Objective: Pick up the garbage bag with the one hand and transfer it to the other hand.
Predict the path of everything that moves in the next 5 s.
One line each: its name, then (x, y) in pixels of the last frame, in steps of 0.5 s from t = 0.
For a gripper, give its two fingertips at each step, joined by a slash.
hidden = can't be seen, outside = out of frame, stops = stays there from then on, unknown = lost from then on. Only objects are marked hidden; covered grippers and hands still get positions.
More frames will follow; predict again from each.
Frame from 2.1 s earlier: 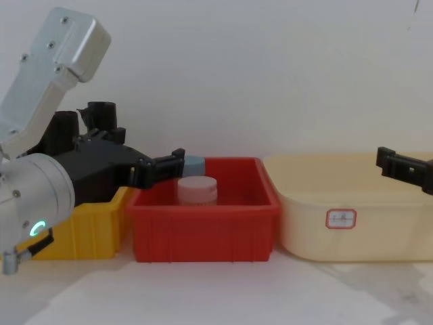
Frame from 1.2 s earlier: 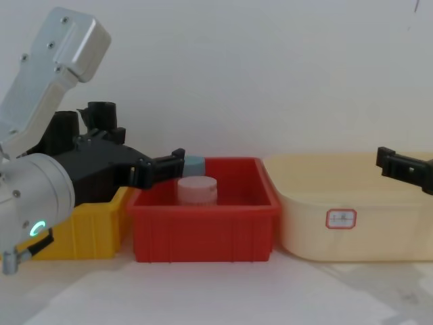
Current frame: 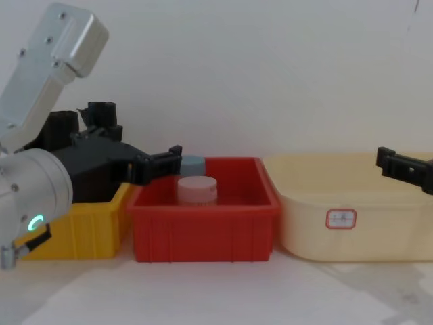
left gripper: (177, 158)/(117, 135) (138, 155)/(72, 134) (89, 149)/(24, 136) (49, 148)/(1, 139) (43, 153)/(1, 147) (52, 162)/(3, 156) (61, 169)/(10, 163) (67, 170)/(19, 164) (74, 171)/(28, 163) (80, 172)/(37, 163) (78, 171)/(42, 164)
right gripper: (381, 158)/(432, 143) (381, 158)/(432, 143) (381, 158)/(432, 143) (381, 158)/(432, 143) (381, 158)/(432, 143) (381, 158)/(432, 143) (381, 158)/(432, 143) (381, 158)/(432, 143) (381, 158)/(432, 143) (381, 158)/(432, 143) (341, 156)/(394, 141)

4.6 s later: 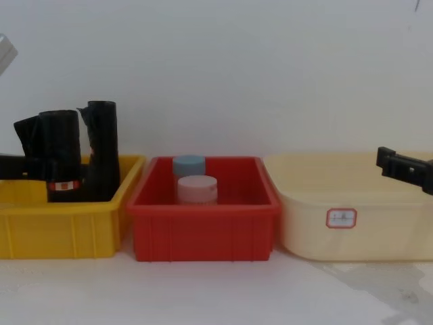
pink-lidded toothpick jar: (198, 209) (198, 209) (198, 209) (198, 209) (198, 209) (198, 209) (198, 208) (201, 206) (202, 205) (208, 196) (234, 162)
right gripper: (381, 158)/(432, 143) (332, 155)/(385, 140) (282, 152)/(336, 137) (225, 152)/(269, 139) (168, 152)/(201, 140) (168, 166)/(197, 154) (173, 183)/(199, 170) (179, 197)/(203, 184) (182, 198)/(197, 188) (186, 189)/(201, 181) (212, 154)/(228, 147)

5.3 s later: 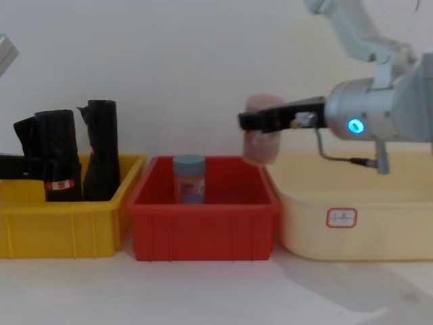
black garbage bag roll: (60, 173) (60, 173) (60, 173) (61, 169) (71, 145) (100, 90) (133, 44) (176, 32) (201, 24) (205, 21) (206, 20)
pink-lidded toothpick jar: (262, 129) (337, 107) (386, 121) (383, 187) (379, 189) stops
left gripper: (74, 171)/(47, 165) (74, 171)/(47, 165) (74, 171)/(47, 165) (75, 167)/(48, 161) (84, 141)/(59, 137) (111, 83)/(88, 81) (142, 33)/(121, 34) (185, 18)/(169, 21) (210, 10)/(196, 13) (214, 7)/(201, 10) (215, 6)/(202, 9)
right gripper: (241, 121)/(258, 116) (315, 99)/(333, 95) (364, 98)/(383, 94) (372, 100)/(394, 96) (374, 100)/(400, 95) (369, 97)/(412, 88) (360, 93)/(416, 79) (332, 81)/(384, 65) (295, 69)/(341, 53) (262, 60)/(305, 45) (239, 66)/(280, 50)

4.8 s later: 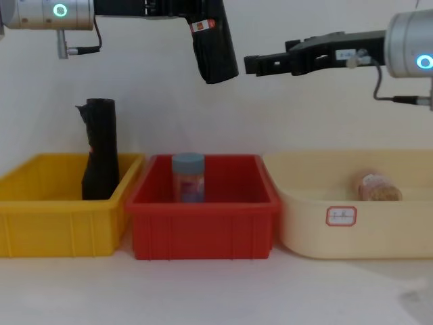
black garbage bag roll: (206, 20) (206, 20) (206, 20) (206, 20) (206, 20) (206, 20) (205, 20) (205, 21) (233, 21) (260, 20) (294, 24)
left gripper: (215, 6)/(202, 9) (215, 6)/(202, 9) (215, 6)/(202, 9) (215, 6)/(202, 9) (215, 6)/(202, 9) (215, 6)/(202, 9) (215, 6)/(202, 9) (215, 6)/(202, 9) (219, 6)/(202, 10) (222, 5)/(202, 10) (225, 5)/(202, 10)
right gripper: (247, 65)/(288, 49) (227, 68)/(269, 51) (206, 54)/(246, 43) (193, 58)/(231, 45) (181, 61)/(217, 48) (179, 65)/(212, 52) (184, 63)/(199, 57) (183, 63)/(198, 57) (211, 61)/(226, 55) (239, 60)/(254, 54) (273, 62)/(288, 56)

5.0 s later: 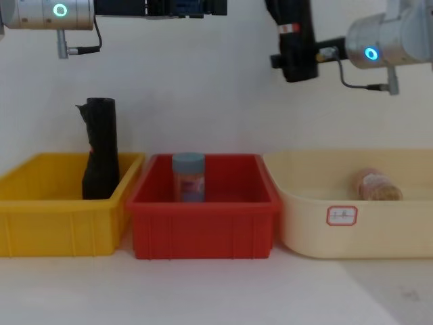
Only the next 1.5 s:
black garbage bag roll: (294, 24) (344, 78) (351, 167) (362, 194)
pink-lidded toothpick jar: (379, 189) (379, 189) (419, 194) hidden
right gripper: (273, 62)/(288, 56) (321, 79)/(340, 73) (338, 88)/(359, 81) (344, 91)/(365, 84)

